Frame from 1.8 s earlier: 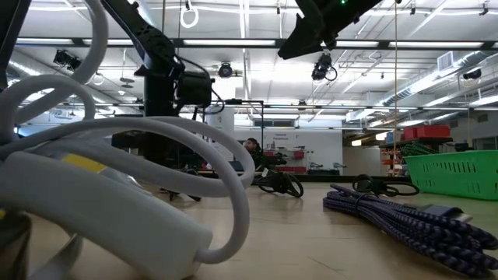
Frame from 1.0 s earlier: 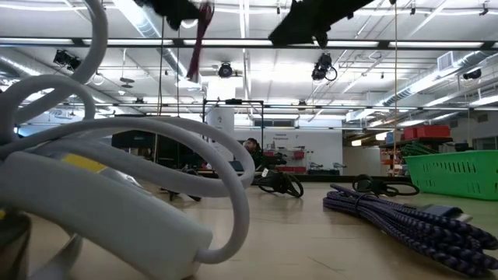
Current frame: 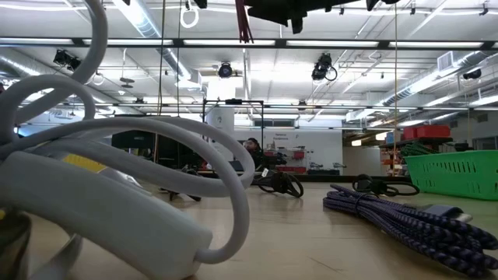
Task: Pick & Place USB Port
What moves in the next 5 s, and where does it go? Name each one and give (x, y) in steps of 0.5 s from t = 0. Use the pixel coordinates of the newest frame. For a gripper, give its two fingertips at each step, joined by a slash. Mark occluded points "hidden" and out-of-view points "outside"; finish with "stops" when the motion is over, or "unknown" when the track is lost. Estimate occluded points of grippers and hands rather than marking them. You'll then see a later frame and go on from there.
red cable bundle: (242, 11) (251, 14) (266, 16) (320, 27) (413, 58) (455, 88) (465, 114) (458, 133) (446, 150) stops
white cord with switch: (105, 175) (105, 175) (105, 175) (105, 175) (105, 175) (105, 175) (105, 175) (105, 175) (105, 175) (109, 175) (130, 177)
robot's left gripper: outside outside outside outside (190, 15)/(189, 12) (189, 18)/(188, 15) (189, 20)/(187, 17) (188, 21)/(187, 18) (188, 21)/(187, 18) (184, 63)/(184, 64) (184, 154)/(180, 157)
robot's right gripper: outside/(248, 10) outside/(247, 8) (249, 7)/(250, 8) (314, 29)/(314, 29) (401, 60)/(402, 60) (443, 93)/(444, 93) (461, 123)/(462, 123) (469, 146)/(471, 146) (456, 144)/(476, 141) (392, 72)/(403, 73) (366, 63)/(375, 64)

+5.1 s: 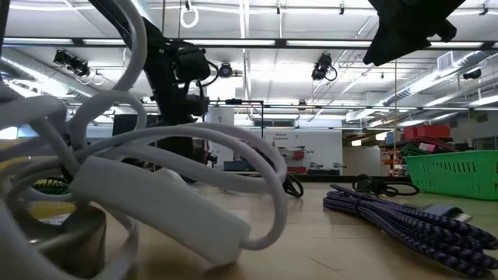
black cable with red tie: (179, 184) (179, 184) (179, 184) (179, 183) (181, 157) (184, 114) (135, 96) (89, 108) (78, 113) (71, 117) hidden
robot's left gripper: (190, 152)/(185, 156) (188, 151)/(179, 158) (188, 159)/(179, 165) (191, 177)/(181, 184) (187, 177)/(185, 179) (196, 110)/(195, 110) (148, 91)/(150, 90) (111, 115)/(114, 113) (92, 126)/(95, 123) (82, 125)/(85, 122) (83, 126)/(95, 117)
robot's right gripper: (365, 63)/(375, 64) (362, 59)/(371, 60) (360, 58)/(370, 60) (358, 57)/(367, 60) (358, 67)/(368, 69) (359, 68)/(368, 70) (359, 68)/(368, 70) (359, 69)/(368, 69) (359, 69)/(368, 69) (363, 78)/(371, 78) (362, 78)/(371, 77)

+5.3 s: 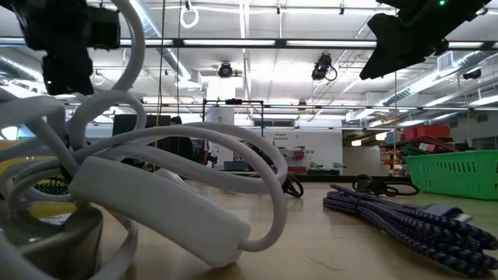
green braided cable: (40, 189) (40, 189) (40, 189) (39, 189) (29, 173) (46, 102) (117, 22) (179, 7) (239, 5) (262, 7) (291, 10)
robot's left gripper: (91, 94)/(90, 73) (5, 111)/outside outside outside outside outside (127, 11)/(127, 11) (197, 5)/(197, 5) outside outside (285, 4)/outside
robot's right gripper: (362, 77)/(370, 77) (358, 73)/(367, 74) (358, 74)/(367, 75) (358, 75)/(367, 75) (358, 75)/(367, 76) (359, 76)/(367, 77) (350, 69)/(358, 70) outside outside outside outside

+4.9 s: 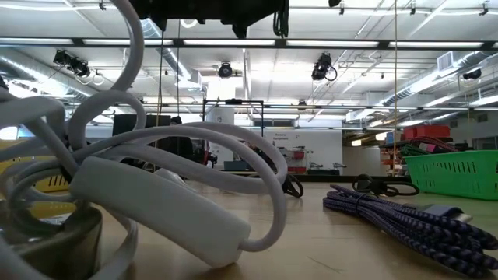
green braided cable: (281, 8) (332, 19) (409, 88) (436, 126) (441, 143) (437, 150) (433, 151) (432, 152) (432, 152) (432, 152) hidden
robot's left gripper: (285, 3)/outside (258, 24)/(258, 17) (222, 50)/(222, 47) (216, 59)/(215, 57) (216, 59)/(215, 56) (216, 59)/(215, 56) (218, 57)/(217, 54) (215, 61)/(215, 60) (213, 65)/(213, 64) (209, 70)/(209, 69) (205, 74)/(204, 73)
robot's right gripper: outside (319, 13)/(319, 14) (391, 89)/(393, 89) (426, 135)/(428, 135) (434, 153)/(440, 154) (425, 148)/(436, 150) (407, 112)/(413, 116) (343, 55)/(346, 62) (331, 75)/(329, 88) (360, 88)/(361, 106) (385, 169)/(396, 189)

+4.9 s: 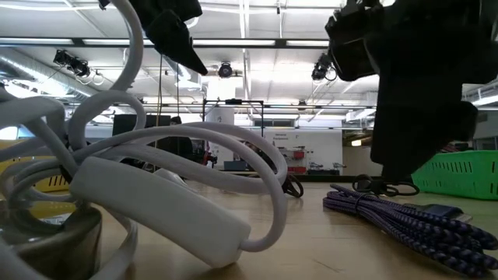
purple braided cable: (412, 225) (410, 226) (407, 162) (450, 92) (468, 110) (469, 132) (464, 142) (466, 147) (468, 152) stops
robot's right gripper: (388, 162)/(397, 181) (381, 232)/(392, 240) (391, 159)/(392, 159) (446, 92)/(446, 92) (472, 108)/(472, 108) (475, 133)/(475, 133) (474, 141)/(475, 141) (467, 142)/(478, 140) (436, 115)/(442, 114) (352, 100)/(357, 101) (347, 142)/(351, 144)

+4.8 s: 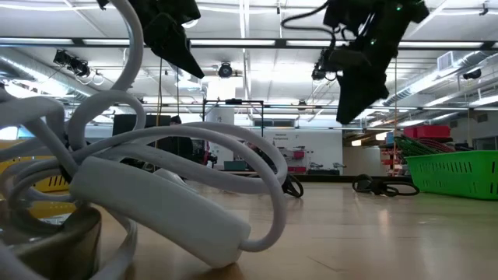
robot's right gripper: (339, 121)/(344, 124) (358, 159)/(363, 160) (364, 171)/(368, 170) (366, 171)/(370, 171) (362, 171)/(365, 171) (374, 185)/(378, 184) (369, 170)/(370, 170) (370, 160)/(371, 160) (368, 166)/(375, 167) (372, 177)/(379, 176) (378, 195)/(381, 194)

